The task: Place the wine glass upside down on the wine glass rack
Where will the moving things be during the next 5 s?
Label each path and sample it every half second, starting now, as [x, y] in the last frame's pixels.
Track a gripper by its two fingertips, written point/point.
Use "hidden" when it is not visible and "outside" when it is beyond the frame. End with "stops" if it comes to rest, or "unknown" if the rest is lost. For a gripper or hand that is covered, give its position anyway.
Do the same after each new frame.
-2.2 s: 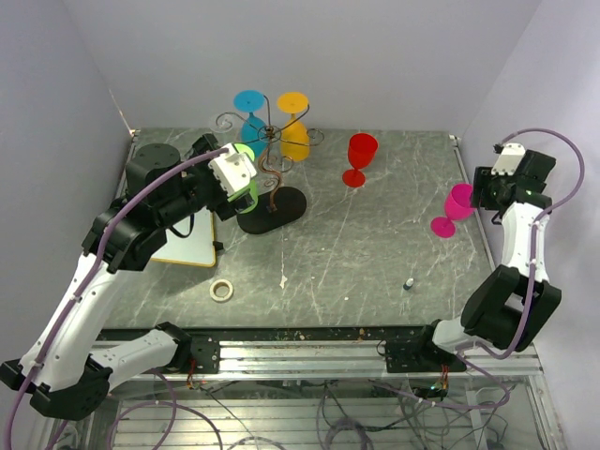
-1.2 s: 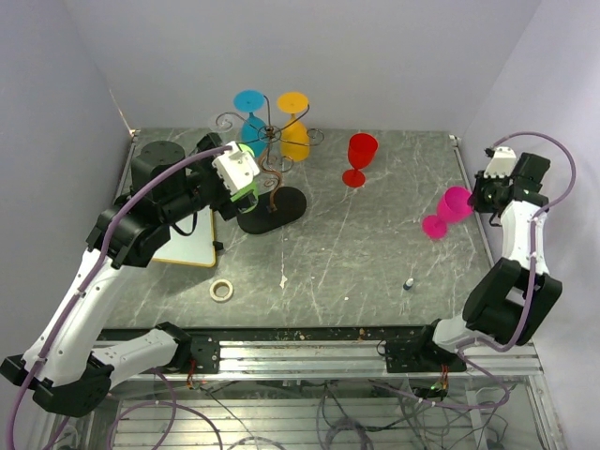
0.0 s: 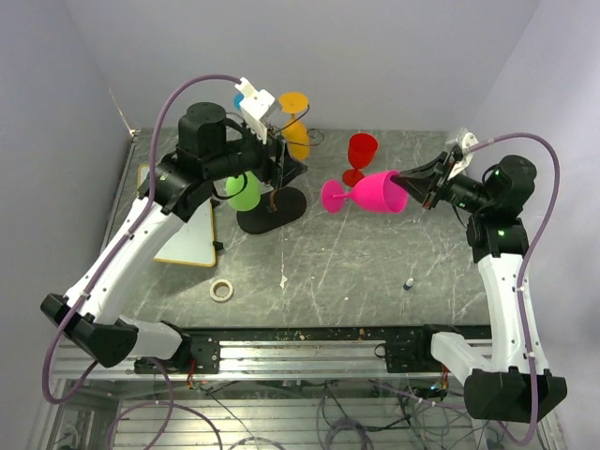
pink wine glass: [370, 192] [374, 172] [375, 162] [373, 163] [357, 162] [321, 157] [312, 163] [312, 168] [318, 177] [310, 180] [301, 182]
robot's left gripper: [289, 150]/[308, 168] [308, 157]/[325, 166] [320, 164]/[332, 168] [330, 167]/[330, 167] [312, 154]/[312, 154] [273, 139]/[273, 139] [263, 133]/[263, 133] [276, 135]/[276, 135] [292, 144]/[292, 144] [283, 147]/[283, 147] [275, 152]/[275, 152]
robot's right gripper: [392, 176]/[393, 174] [400, 150]/[401, 149] [402, 143]/[403, 142] [402, 145]/[403, 143] [397, 161]/[410, 144] [396, 177]/[413, 155] [387, 201]/[403, 183] stops

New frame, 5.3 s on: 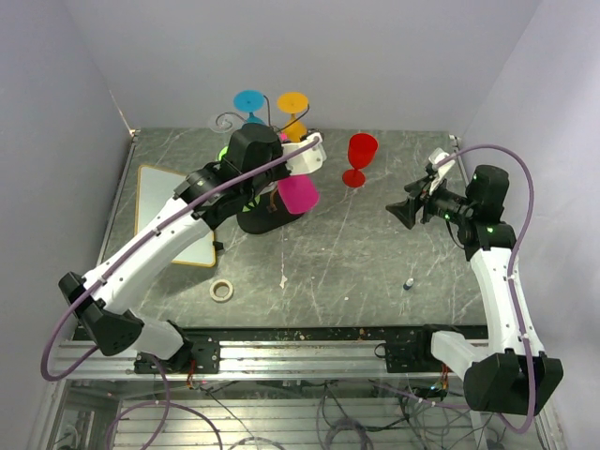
pink wine glass: [295, 183] [294, 188] [293, 193] [293, 197] [295, 199] [298, 200] [301, 198] [299, 193] [296, 195] [291, 195] [279, 188]
robot's left gripper: [271, 150]/[271, 150] [266, 153]/[266, 153] [269, 159]/[269, 159] [274, 163]/[274, 163] [276, 164]/[276, 164] [280, 166]/[280, 166] [282, 164]/[282, 164] [278, 158]/[279, 159] [278, 158]/[280, 163] [277, 158]/[278, 164] [272, 157]/[275, 167]

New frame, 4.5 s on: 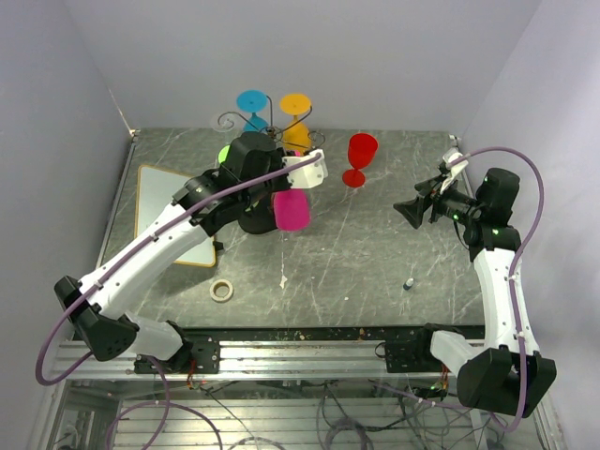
pink wine glass: [292, 196] [279, 189] [282, 185] stops
red wine glass: [360, 157] [360, 157] [360, 157] [360, 157] [360, 157] [360, 157] [362, 157] [371, 148] [393, 157] [387, 161] [378, 145]
robot's left gripper: [277, 158]/[279, 164] [272, 158]/[275, 167] [267, 158]/[273, 176] [262, 156]/[277, 195] [230, 144]/[255, 181] [227, 141]/[253, 176] [237, 135]/[262, 170] [230, 131]/[258, 165] [217, 107]/[255, 133] [257, 117]/[287, 139] [296, 134]/[318, 147]
robot's right gripper: [395, 204]/[414, 186] [396, 205]/[415, 187] [397, 204]/[417, 187] [397, 200]/[417, 185] [388, 149]/[404, 144] [374, 139]/[386, 138] [373, 148]/[378, 148] [384, 139]/[385, 138] [412, 142]/[414, 141] [412, 147]/[414, 146] [404, 123]/[405, 121]

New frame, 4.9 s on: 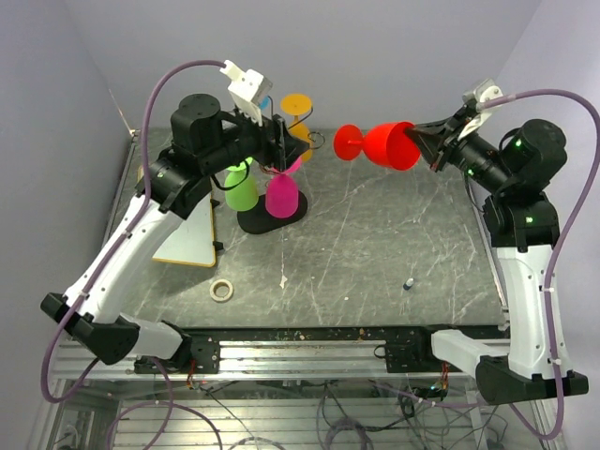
red wine glass: [380, 144] [373, 146] [368, 148] [354, 154] [311, 141] [296, 125] [320, 121] [348, 132] [347, 144] [334, 149] [328, 150]
robot's left gripper: [286, 129]/[310, 145] [309, 138]/[327, 146] [322, 147]/[324, 147] [310, 143]/[310, 143] [263, 124]/[263, 124] [236, 108]/[236, 108] [278, 88]/[278, 88] [325, 103]/[325, 103] [334, 112]/[334, 112] [328, 121]/[328, 121] [323, 124]/[323, 124]
robot's right gripper: [406, 128]/[407, 127] [396, 125]/[397, 124] [393, 127]/[395, 126] [389, 142]/[400, 128] [387, 170]/[411, 141] [376, 211]/[397, 188] [397, 199]/[423, 182] stops

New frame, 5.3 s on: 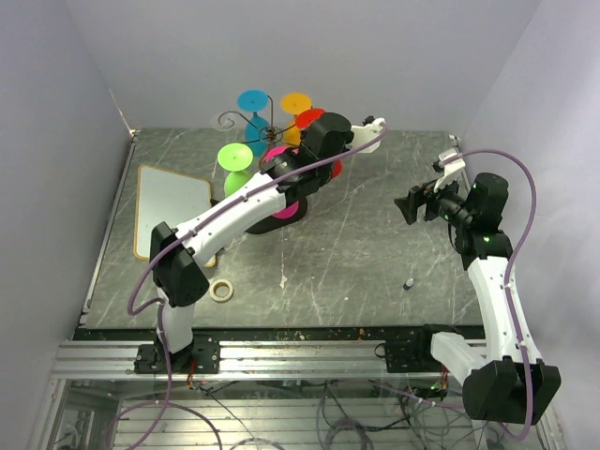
red wine glass: [322, 149] [314, 151] [312, 156] [317, 162] [321, 169] [326, 174] [328, 173] [329, 171] [328, 168] [325, 166] [322, 165]
robot's left gripper: [316, 124]/[316, 124] [309, 125]/[309, 125] [305, 128]/[305, 128] [308, 132]/[308, 132] [314, 138]/[314, 138] [319, 142]/[319, 142] [324, 144]/[324, 144] [326, 142]/[326, 142] [326, 139]/[326, 139] [320, 136]/[320, 136] [317, 136]/[317, 136]

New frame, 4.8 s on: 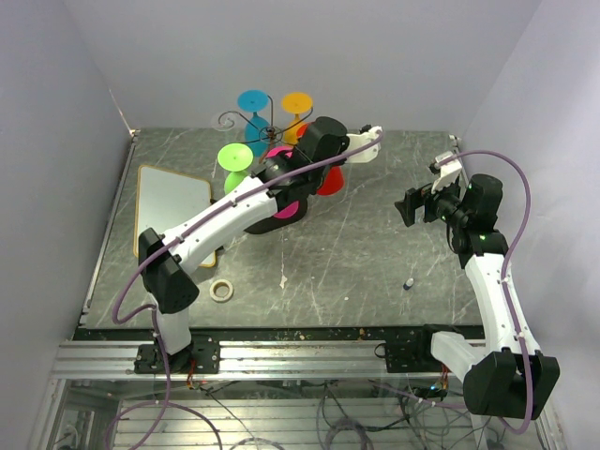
red wine glass: [322, 165] [322, 166] [320, 168] [320, 168] [319, 166] [314, 168] [312, 169] [311, 169] [309, 170] [309, 160] [311, 160]
robot's left gripper: [317, 135]/[317, 135] [315, 136]/[315, 136] [315, 139]/[315, 139] [315, 140]/[315, 141] [315, 141]/[316, 144] [314, 139]/[316, 145] [313, 138]/[316, 145] [311, 135]/[315, 147] [309, 135]/[314, 149] [307, 134]/[312, 148] [303, 137]/[307, 150]

